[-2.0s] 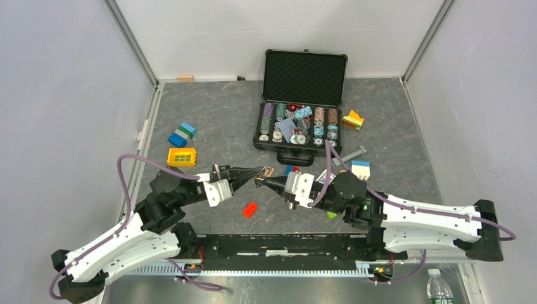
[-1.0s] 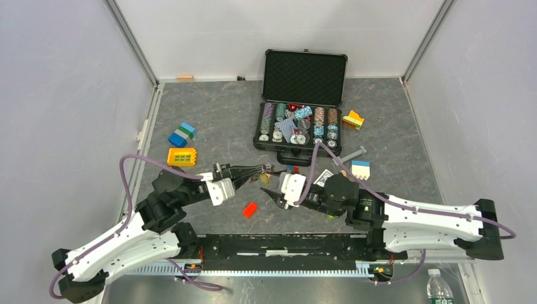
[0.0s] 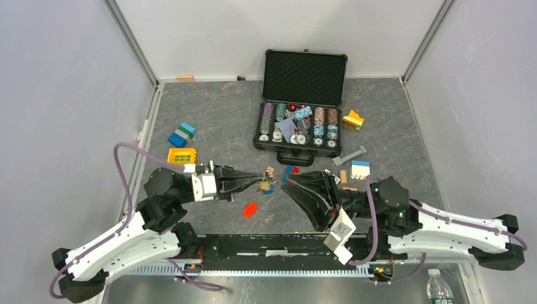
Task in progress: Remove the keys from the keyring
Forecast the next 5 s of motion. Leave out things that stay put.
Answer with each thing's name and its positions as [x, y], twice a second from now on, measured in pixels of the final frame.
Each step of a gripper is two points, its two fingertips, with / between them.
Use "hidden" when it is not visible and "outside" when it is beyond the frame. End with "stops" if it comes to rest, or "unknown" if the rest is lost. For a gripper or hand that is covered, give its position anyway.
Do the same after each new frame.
keyring with colored tagged keys: [267, 182] [265, 188] [264, 193] [265, 196] [266, 197] [266, 198] [266, 197] [262, 196] [257, 173] [253, 164] [253, 165]
robot's left gripper: [269, 174]/[269, 174] [263, 176]/[263, 176] [260, 173]/[260, 173] [262, 177]/[262, 177] [265, 179]/[265, 179] [265, 180]/[265, 180] [265, 181]/[265, 181] [260, 184]/[260, 184] [254, 164]/[254, 164] [244, 150]/[244, 150] [245, 154]/[245, 154]
robot's right gripper: [281, 186]/[284, 178] [283, 178]/[286, 172] [264, 179]/[264, 174] [262, 176]/[262, 172] [259, 175]/[259, 173] [259, 175]/[259, 175] [262, 172]/[262, 172] [269, 178]/[271, 168] [266, 184]/[270, 166] [247, 183]/[253, 167] [247, 173]/[255, 159]

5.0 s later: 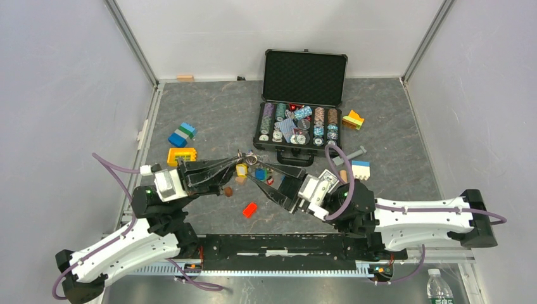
keyring with colored tagged keys: [253, 165] [252, 167] [252, 167] [252, 169] [255, 170] [257, 171] [258, 171] stops
robot's left gripper: [246, 155]/[246, 155] [245, 157]/[245, 157] [243, 157]/[243, 157] [245, 159]/[245, 159] [249, 161]/[249, 161] [251, 163]/[251, 163] [251, 163]/[251, 163] [252, 163]/[252, 163] [255, 162]/[255, 162] stops
robot's right gripper: [246, 173]/[253, 160] [246, 180]/[252, 167] [243, 192]/[248, 178] [244, 187]/[250, 172] [242, 187]/[248, 173] [242, 181]/[248, 170] [244, 177]/[247, 171] [247, 175]/[248, 174] stops

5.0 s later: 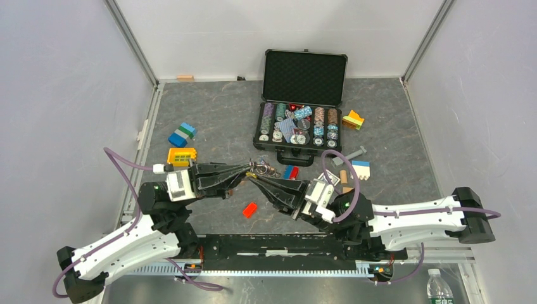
keyring with colored tagged keys: [262, 170] [262, 170] [262, 171] [262, 173] [263, 175] [268, 182] stops
robot's left gripper: [257, 164]/[257, 164] [256, 165]/[256, 165] [256, 165]/[256, 165] [257, 168]/[257, 168] [259, 170]/[259, 170] [265, 176]/[265, 176] stops
robot's right gripper: [250, 173]/[250, 173] [255, 173]/[255, 173] [257, 175]/[257, 175] [257, 178]/[257, 177] [260, 178]/[260, 178] [267, 175]/[267, 174] [272, 175]/[272, 175] [271, 178]/[271, 178] [263, 189]/[263, 189] [268, 186]/[268, 186] [272, 183]/[272, 183]

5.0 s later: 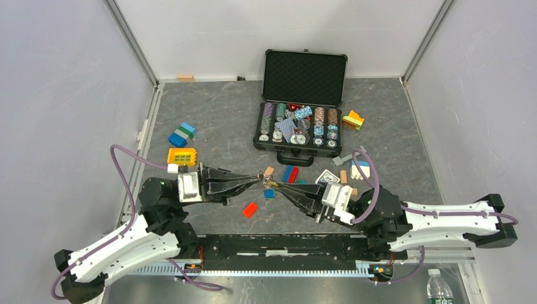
robot's right gripper: [272, 183]/[272, 183] [266, 187]/[266, 186] [264, 188]/[264, 187] [262, 188]/[262, 188] [260, 187]/[260, 187] [259, 186]/[259, 186] [258, 187]/[258, 187] [261, 188]/[261, 188] [260, 198]/[264, 184] [272, 193]/[276, 181] [273, 197]/[276, 185]

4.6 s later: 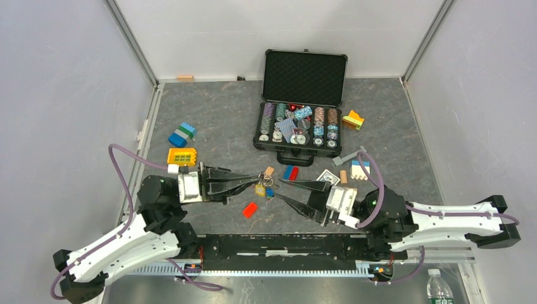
keyring with colored tagged keys: [266, 186] [266, 193] [265, 201] [265, 199] [265, 198] [261, 194] [258, 193] [260, 197] [262, 201] stops
robot's left gripper: [264, 176]/[264, 176] [265, 184]/[265, 184] [266, 193]/[266, 193] [265, 194]/[265, 194] [265, 185]/[265, 185] [259, 179]/[259, 179] [257, 180]/[257, 180] [259, 181]/[259, 181] [261, 185]/[261, 185] stops
robot's right gripper: [273, 192]/[278, 180] [273, 203]/[275, 190] [270, 203]/[272, 194] [267, 195]/[269, 188] [260, 187]/[261, 182] [255, 186]/[255, 185] [256, 191]/[256, 189] [260, 184]/[260, 182] stops

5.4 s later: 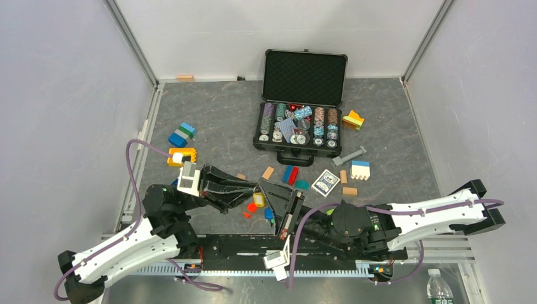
keyring with colored tagged keys: [263, 202] [263, 200] [264, 196] [264, 193] [264, 193] [271, 203] [273, 197] [270, 199] [270, 202] [270, 205] [270, 207]
robot's left gripper: [263, 185]/[263, 187] [262, 183]/[262, 189] [258, 181]/[258, 193] [252, 181]/[252, 195] [240, 181]/[240, 192] [245, 199]/[245, 202] [258, 203]/[257, 206] [266, 198]/[265, 206] [269, 196]/[267, 208] [272, 195]/[270, 207] [273, 194]/[271, 206]
robot's right gripper: [257, 182]/[257, 182] [257, 182]/[257, 182] [261, 179]/[261, 179] [265, 175]/[265, 175] [267, 179]/[267, 179] [270, 186]/[270, 186] [282, 184]/[282, 184] [276, 189]/[276, 189] [275, 193]/[275, 193] stops

